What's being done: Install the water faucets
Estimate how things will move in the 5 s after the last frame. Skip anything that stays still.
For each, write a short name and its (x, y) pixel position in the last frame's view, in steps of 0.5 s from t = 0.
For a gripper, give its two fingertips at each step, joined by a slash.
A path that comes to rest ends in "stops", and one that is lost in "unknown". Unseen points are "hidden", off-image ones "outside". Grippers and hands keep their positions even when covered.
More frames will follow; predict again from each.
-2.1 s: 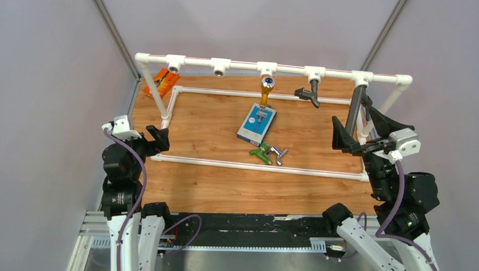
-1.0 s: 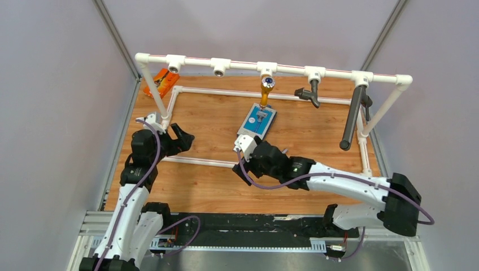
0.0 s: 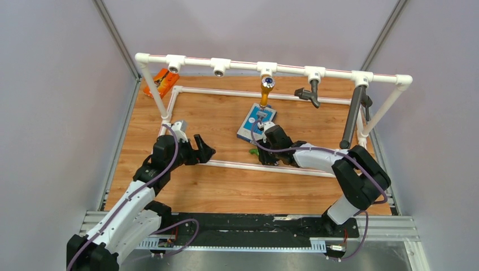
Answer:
green faucet: (260, 154) (256, 153) (239, 158) (230, 163) (229, 159) (220, 153) (190, 143) (186, 143) (179, 145) (174, 144) (176, 134)
white pipe frame with mounted faucets: (272, 115) (272, 115) (272, 115) (272, 115) (272, 115) (272, 115) (272, 115) (271, 118) (268, 123) (266, 127) (266, 127)
robot's left gripper: (199, 152)/(214, 150) (202, 153)/(217, 151) (211, 144)/(224, 141) (223, 153)/(234, 153) (229, 159)/(237, 159) (216, 150)/(218, 150) (187, 144)/(188, 142) (185, 143)/(186, 141) (173, 147)/(174, 145) (172, 146)/(173, 144) (176, 134)/(177, 132)
robot's right gripper: (260, 159)/(267, 156) (259, 158)/(260, 158) (241, 167)/(242, 165) (236, 170)/(237, 168) (234, 168)/(235, 166) (231, 172)/(240, 153) (247, 169)/(259, 157) (247, 178)/(253, 171) (220, 180)/(227, 159) (205, 125)/(213, 100) (276, 71)/(296, 54)

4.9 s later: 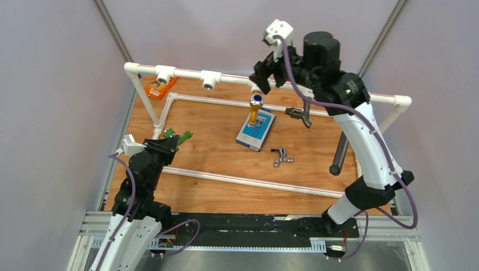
green faucet: (177, 138) (174, 124) (163, 107) (156, 89) (159, 73) stops
white pipe frame with mounted faucets: (266, 127) (266, 127) (265, 126) (269, 122) stops
robot's left gripper: (176, 138)/(177, 136) (172, 126)/(173, 123) (164, 110)/(165, 107) (155, 92)/(154, 89) (158, 74)/(156, 71) (152, 68)/(150, 64) (157, 71)/(155, 67) (159, 72)/(157, 68) (151, 72)/(149, 69) (154, 74)/(152, 71) (155, 74)/(153, 70)
robot's right gripper: (251, 76)/(269, 56) (280, 85)/(295, 68) (271, 87)/(277, 79) (269, 80)/(275, 74) (275, 77)/(282, 73) (274, 77)/(279, 75) (264, 81)/(279, 69) (268, 91)/(279, 77) (270, 86)/(273, 79) stops

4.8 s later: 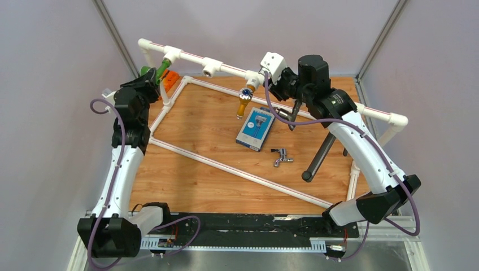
green faucet: (156, 72) (158, 72) (158, 72) (158, 72) (159, 72) (159, 71) (160, 68) (161, 65) (161, 64) stops
robot's left gripper: (154, 73)/(153, 70) (155, 74)/(153, 71) (157, 74)/(154, 71) (157, 73)/(154, 70) (159, 74)/(156, 71) (159, 74)/(157, 71) (160, 70)/(159, 67) (160, 67)/(159, 64) (160, 64)/(161, 62) (162, 63)/(164, 61) (165, 64)/(168, 63)

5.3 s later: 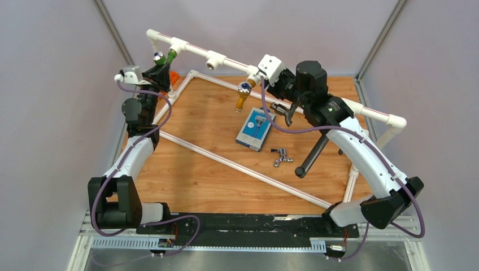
green faucet: (165, 61) (169, 60) (171, 63) (172, 65) (171, 64) (169, 62) (173, 84) (204, 124) (218, 152) stops
robot's left gripper: (166, 64)/(170, 65) (174, 71)/(177, 71) (172, 78)/(172, 78) (171, 74)/(174, 74) (169, 69)/(176, 69) (169, 65)/(172, 65) (160, 83)/(163, 83) (205, 129)/(207, 129) (219, 155)/(221, 157) (220, 156)/(221, 158) (220, 154)/(223, 161)
robot's right gripper: (265, 83)/(270, 75) (248, 98)/(248, 98) (245, 110)/(247, 105) (244, 119)/(250, 104) (244, 120)/(249, 105) (244, 120)/(249, 104) (250, 127)/(260, 102) (250, 151)/(255, 124) (233, 166)/(233, 143) (233, 163)/(232, 148) (232, 160)/(232, 153)

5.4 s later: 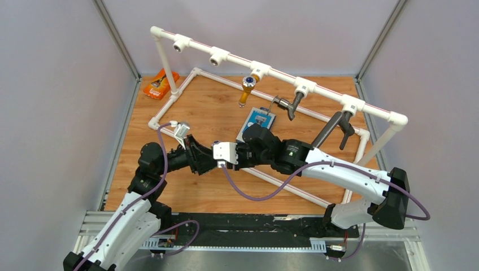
green faucet: (218, 155) (216, 153) (214, 147) (196, 138) (189, 134) (189, 130) (184, 120) (171, 96) (157, 78) (164, 69) (164, 67)
robot's left gripper: (221, 155)/(224, 160) (221, 153)/(224, 158) (222, 150)/(223, 152) (197, 137)/(199, 135) (193, 138)/(195, 136) (192, 133)/(194, 131) (187, 122)/(190, 121) (177, 98)/(177, 94) (160, 74)/(159, 70) (167, 66)/(165, 62) (166, 64)/(163, 60)
robot's right gripper: (232, 159)/(231, 152) (228, 158)/(228, 151) (227, 159)/(227, 148) (220, 134)/(226, 107) (263, 66)/(280, 45) (271, 75)/(284, 61) (271, 76)/(275, 70) (269, 78)/(272, 73) stops

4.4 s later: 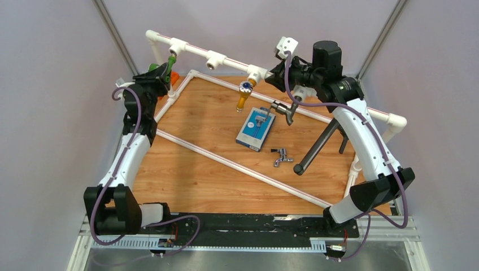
green faucet: (164, 70) (164, 67) (163, 65) (164, 64) (165, 64) (166, 65) (167, 63) (168, 60) stops
robot's left gripper: (167, 68)/(165, 64) (166, 63)/(163, 59) (167, 65)/(164, 61) (167, 62)/(165, 58) (169, 63)/(166, 58) (171, 64)/(168, 60) (172, 62)/(169, 58) (173, 59)/(170, 55) stops

